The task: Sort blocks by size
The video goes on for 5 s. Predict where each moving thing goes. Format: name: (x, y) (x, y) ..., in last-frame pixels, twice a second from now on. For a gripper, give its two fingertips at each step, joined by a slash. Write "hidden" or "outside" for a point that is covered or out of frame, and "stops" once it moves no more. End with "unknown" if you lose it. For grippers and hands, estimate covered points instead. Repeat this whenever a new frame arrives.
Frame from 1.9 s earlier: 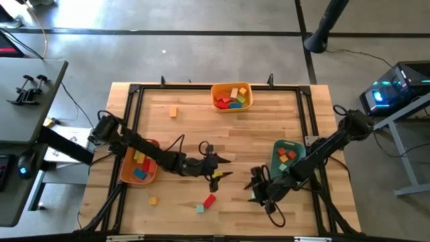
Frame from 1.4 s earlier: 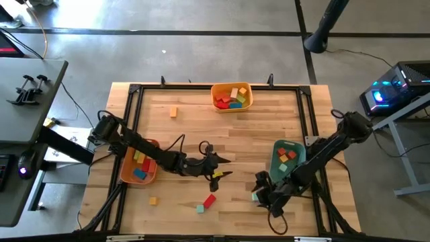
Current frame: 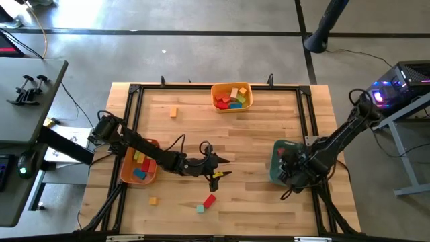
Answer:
small orange cube: (153, 201) (153, 201) (153, 201) (153, 201) hidden (153, 201) hidden hidden hidden (230, 165) (230, 163)
robot's left gripper: (230, 162)/(232, 172) (230, 163)/(231, 172) (226, 184)/(224, 194) (197, 193)/(197, 203) (139, 201)/(145, 208) (143, 199)/(153, 207) (152, 198)/(163, 203) (162, 198)/(166, 200) (204, 169)/(207, 173) (235, 162)/(234, 165) (235, 165)/(233, 169)
robot's right gripper: (280, 162)/(283, 157) (281, 166)/(287, 158) (263, 155)/(269, 145) (255, 155)/(262, 146) (254, 156)/(261, 147) (254, 156)/(261, 147) (254, 156)/(261, 147) (254, 156)/(261, 147) (247, 166)/(252, 155) (239, 181)/(240, 168) (231, 171)/(233, 160)

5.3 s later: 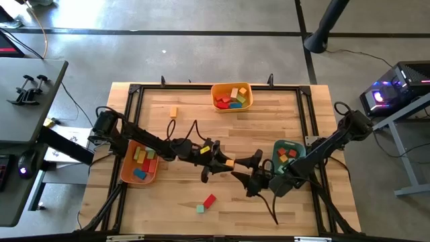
small orange cube: (230, 163) (230, 166) (234, 172) hidden hidden hidden hidden hidden hidden (288, 164) (288, 164)
robot's left gripper: (235, 165)/(233, 169) (235, 166)/(233, 170) (235, 165)/(233, 171) (235, 164)/(232, 172) (235, 164)/(233, 172) (235, 164)/(232, 173) (234, 165)/(232, 174) (224, 161)/(225, 172) (202, 164)/(206, 173) (184, 158)/(190, 166) (184, 157)/(190, 164)
robot's right gripper: (230, 170)/(232, 159) (228, 172)/(229, 161) (228, 169)/(228, 163) (250, 177)/(251, 170) (291, 173)/(294, 168) (288, 168)/(293, 161) (280, 156)/(285, 148) (247, 165)/(250, 155) (228, 195)/(223, 185) (216, 206)/(208, 199) (211, 194)/(205, 186)

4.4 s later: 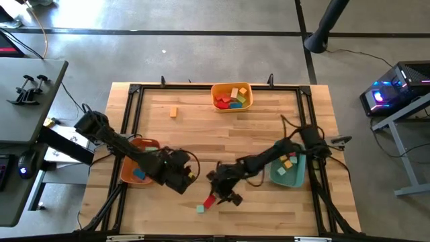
long red block: (210, 201) (206, 203) (202, 204) (200, 205) (199, 205) (202, 192) (208, 171) (209, 169) stops
robot's left gripper: (184, 158)/(190, 165) (184, 157)/(190, 165) (183, 154)/(189, 162) (183, 149)/(190, 155) (184, 149)/(191, 155) (187, 151)/(194, 157) (188, 154)/(195, 161) (202, 166)/(205, 175) (212, 165)/(210, 175) (211, 164)/(207, 176) (213, 162)/(210, 172)
robot's right gripper: (217, 204)/(210, 197) (213, 200)/(206, 193) (208, 191)/(203, 184) (202, 202)/(197, 195) (200, 203)/(199, 202) (199, 202)/(199, 202) (219, 162)/(219, 162) (229, 168)/(229, 165) (230, 163)/(229, 155) (231, 165)/(230, 157) (232, 170)/(231, 163)

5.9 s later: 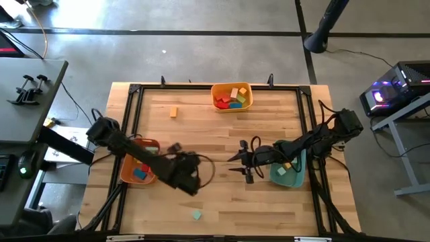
mint green cube: (197, 215) (197, 215) (197, 215) (197, 215) (197, 215) hidden hidden hidden hidden (221, 177) hidden
black computer mouse: (27, 164) (27, 164) (27, 164) (27, 164) (27, 164) (27, 164) (27, 164) (27, 164) (19, 175) (10, 186) (8, 191)
robot's left gripper: (192, 156)/(194, 160) (146, 161)/(150, 164) (141, 158)/(148, 161) (160, 165)/(166, 171) (200, 203)/(197, 214) (201, 215)/(194, 224) (202, 204)/(198, 214) (206, 197)/(206, 201) (220, 177)/(221, 181) stops
robot's right gripper: (228, 169)/(227, 162) (228, 170)/(227, 162) (229, 170)/(227, 162) (229, 170)/(227, 162) (228, 170)/(227, 162) (228, 170)/(227, 162) (228, 170)/(227, 162) (229, 171)/(227, 164) (226, 184)/(222, 176) (226, 181)/(219, 174) (221, 181)/(217, 175)

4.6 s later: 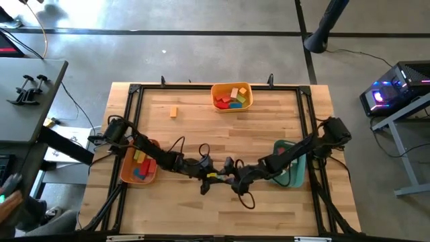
mint green cube: (282, 171) hidden hidden hidden hidden hidden (290, 179) stops
black computer mouse: (9, 188) (8, 191) (7, 194) stops
robot's left gripper: (222, 176)/(222, 180) (222, 176)/(222, 181) (222, 171)/(223, 180) (223, 166)/(224, 175) (223, 166)/(224, 175) (204, 137)/(210, 144) (171, 106)/(180, 110) (169, 106)/(179, 107) (170, 112)/(179, 112) (180, 120)/(183, 122) (184, 137)/(187, 140)
robot's right gripper: (224, 181)/(218, 174) (221, 179)/(218, 175) (242, 174)/(241, 169) (282, 168)/(283, 162) (278, 162)/(281, 152) (260, 151)/(264, 140) (246, 163)/(248, 151) stops

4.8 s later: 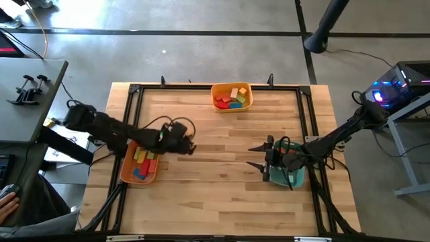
robot's left gripper: (187, 131)/(190, 133) (158, 150)/(162, 153) (141, 157)/(146, 158) (141, 155)/(146, 156) (140, 154)/(148, 156) (145, 150)/(154, 151) (180, 147)/(185, 151) (206, 131)/(206, 132) (178, 113)/(178, 113) (170, 123)/(170, 123) (163, 125)/(163, 125)
robot's right gripper: (246, 162)/(248, 150) (246, 162)/(248, 151) (245, 160)/(247, 149) (245, 160)/(247, 149) (245, 160)/(247, 149) (245, 160)/(247, 149) (257, 159)/(258, 147) (267, 170)/(267, 167) (281, 163)/(281, 163) (281, 162)/(281, 162) (275, 154)/(275, 154)

